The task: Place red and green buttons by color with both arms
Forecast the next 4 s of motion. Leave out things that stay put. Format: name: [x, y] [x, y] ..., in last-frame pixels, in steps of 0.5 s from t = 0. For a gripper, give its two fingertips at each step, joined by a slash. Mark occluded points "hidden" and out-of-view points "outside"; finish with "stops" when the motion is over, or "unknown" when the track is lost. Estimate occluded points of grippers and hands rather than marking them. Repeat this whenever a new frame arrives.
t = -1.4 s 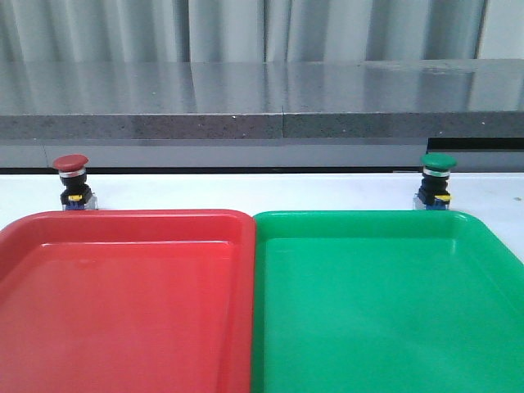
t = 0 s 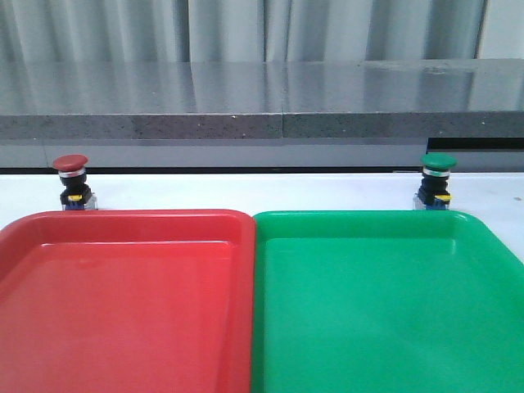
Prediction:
red push button: [75, 183] [75, 183] [75, 183] [75, 183] [77, 181] [85, 169] [93, 157] [102, 145] [106, 138]
robot's left gripper: outside outside outside/[40, 46] [70, 136]/[120, 130] [95, 187]/[142, 183] [98, 210]/[143, 206] [109, 208]/[133, 205] [111, 156]/[137, 152] [153, 184]/[182, 178]

